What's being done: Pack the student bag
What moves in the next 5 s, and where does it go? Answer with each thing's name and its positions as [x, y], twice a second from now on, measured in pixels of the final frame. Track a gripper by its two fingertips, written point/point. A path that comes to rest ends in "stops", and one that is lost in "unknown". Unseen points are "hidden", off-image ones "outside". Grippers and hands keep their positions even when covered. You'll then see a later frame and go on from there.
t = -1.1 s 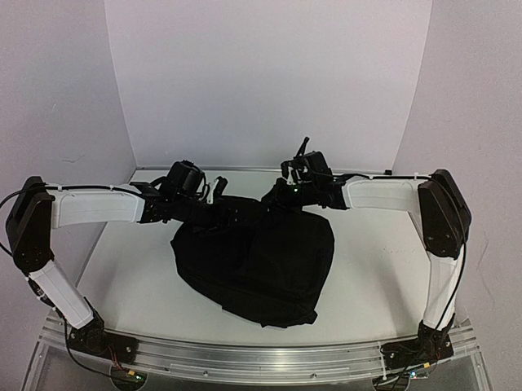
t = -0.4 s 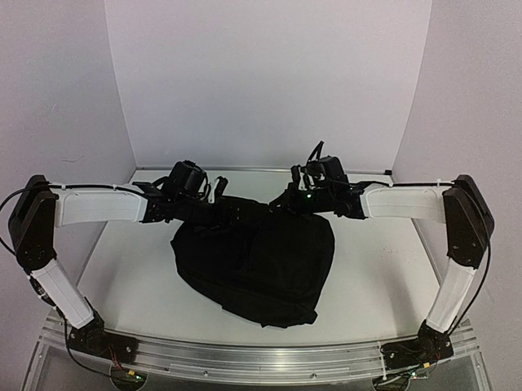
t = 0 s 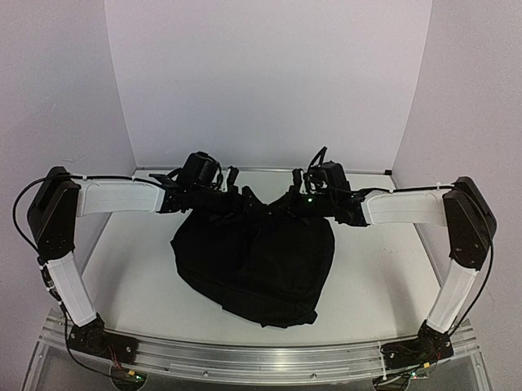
black backpack: [255, 258] [255, 258] [258, 259] [259, 260] [259, 260] [260, 262] [260, 264] [260, 264] [257, 273] [257, 279] [257, 279]
robot's left gripper: [243, 217]/[263, 208] [257, 209]/[266, 205] [264, 210]/[267, 208] [264, 208]/[264, 208] [264, 206]/[264, 206] [254, 207]/[269, 199] [261, 223]/[271, 221] [261, 222]/[269, 219] [256, 219]/[265, 215] [252, 224]/[270, 220] [258, 245]/[263, 244]
robot's right gripper: [265, 216]/[265, 216] [261, 217]/[261, 217] [260, 219]/[260, 219] [254, 224]/[254, 224] [243, 244]/[243, 244] [250, 251]/[250, 251] [250, 252]/[250, 252] [248, 265]/[248, 265] [245, 284]/[245, 284] [253, 289]/[253, 289] [253, 289]/[253, 289]

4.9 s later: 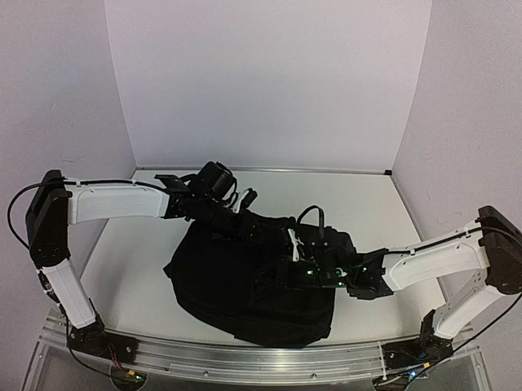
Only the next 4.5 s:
robot's left gripper: [255, 244]/[265, 242] [261, 244]/[261, 244] [259, 241]/[259, 241] [252, 237]/[252, 237] [249, 230]/[249, 230] [224, 208]/[242, 201] [166, 196]/[188, 184] [97, 192]/[118, 172] [74, 190]/[101, 177] [71, 200]/[98, 186]
robot's right gripper: [253, 289]/[253, 289] [250, 283]/[250, 283] [247, 289]/[247, 289] [245, 294]/[245, 294] [241, 299]/[241, 299] [218, 276]/[239, 275] [283, 195]/[308, 203] [373, 176]/[393, 191] [409, 168]/[432, 178] [413, 187]/[436, 196]

